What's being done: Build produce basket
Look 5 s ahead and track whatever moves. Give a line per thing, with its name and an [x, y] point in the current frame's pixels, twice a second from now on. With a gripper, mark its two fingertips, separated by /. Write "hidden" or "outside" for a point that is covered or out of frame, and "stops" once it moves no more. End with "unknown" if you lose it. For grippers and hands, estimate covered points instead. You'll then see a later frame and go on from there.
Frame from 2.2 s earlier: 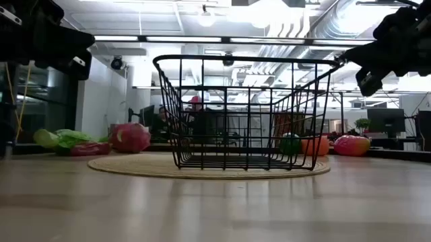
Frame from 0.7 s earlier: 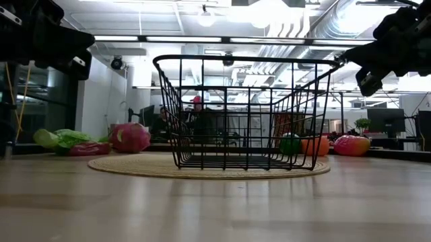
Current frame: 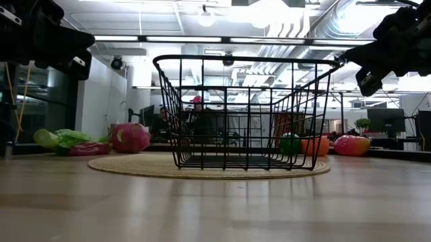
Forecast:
green romaine lettuce: [70, 141] [70, 141] [70, 141] [70, 141] [70, 141] [70, 141] [70, 141] [70, 140] [70, 140] [68, 140] [74, 111]
robot's left gripper: [97, 29]/[96, 29] [97, 29]/[96, 29] [97, 29]/[96, 29] [97, 29]/[96, 29] [102, 18]/[102, 18] [136, 26]/[139, 16] [96, 72]/[115, 72] [79, 102]/[103, 109] [65, 127]/[94, 134] [56, 135]/[83, 144] [57, 126]/[64, 128]

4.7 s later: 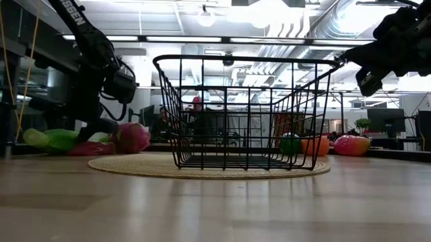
green romaine lettuce: [65, 140] [80, 91] [104, 40] [192, 12] [238, 24] [221, 65] [215, 69] [209, 73] [209, 72] [209, 77] [217, 120]
pink dragon fruit: [131, 138] [142, 137] [149, 136] [157, 138] stops
robot's left gripper: [56, 136]/[75, 142] [65, 104]/[71, 105] [110, 40]/[114, 39] [201, 12]/[205, 7] [238, 28]/[243, 24] [213, 67]/[219, 65] [211, 68]/[218, 67] [204, 71]/[225, 66] [203, 70]/[228, 64] [200, 66]/[229, 60] [205, 54]/[234, 46]

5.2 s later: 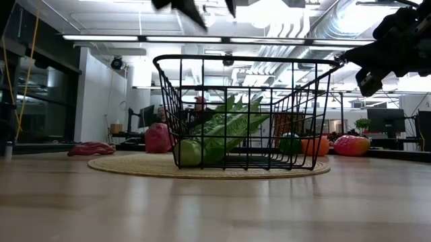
orange fruit: [315, 145] [315, 145] [315, 145] [315, 145] [315, 145] [315, 145] [315, 145] [317, 141] [319, 136] [320, 132] [292, 62]
robot's left gripper: [209, 16]/[235, 6] outside outside outside outside outside outside stops
robot's right gripper: [344, 57]/[344, 57] [344, 59]/[344, 59] [339, 19]/[339, 19] outside [322, 11]/[322, 13] [312, 58]/[318, 61] [304, 116]/[326, 118] [302, 136]/[322, 137] [305, 143]/[325, 142] [312, 127]/[327, 127] [289, 41]/[299, 54]

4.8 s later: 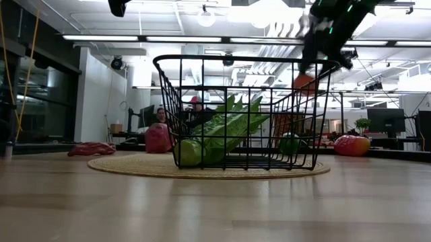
orange fruit: [306, 84] [264, 17] [259, 22] [270, 68] [281, 114] [280, 114] [281, 114] [274, 133] [263, 142] stops
robot's right gripper: [298, 72]/[311, 80] [264, 2]/[269, 24] [263, 7]/[262, 29] [278, 70]/[266, 88] [285, 96]/[273, 109] [285, 95]/[274, 110] [286, 95]/[275, 110] [289, 92]/[275, 111] [296, 80]/[276, 103] [273, 26]/[265, 54] outside/[279, 35]

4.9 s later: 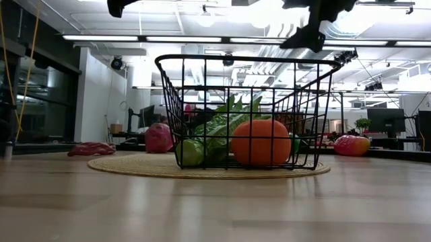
dark green avocado: [290, 144] [290, 144] [290, 144] [290, 144] [290, 144] [290, 144] [292, 144] [283, 108] [271, 25] [267, 1] [267, 0]
robot's right gripper: [283, 8]/[281, 45] outside/[272, 14] outside/[268, 5] outside/[275, 31] [284, 85]/[310, 94] [279, 134]/[306, 140] [279, 141]/[304, 146] [279, 120]/[294, 122] [263, 7]/[270, 24] outside/[264, 2] outside

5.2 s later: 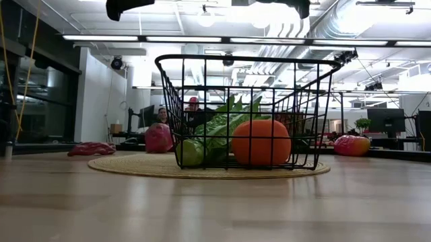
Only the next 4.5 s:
dark green avocado: [267, 0] [257, 0] [237, 5] [232, 40] [243, 63] [255, 85] [261, 104] [264, 121] [265, 128] [265, 128]
robot's right gripper: outside outside outside/[236, 16] [226, 33]/[231, 54] [233, 69]/[238, 82] [248, 84]/[249, 91] [262, 95]/[262, 99] [266, 94]/[263, 100] [268, 57]/[263, 66] [273, 1]/[276, 32]

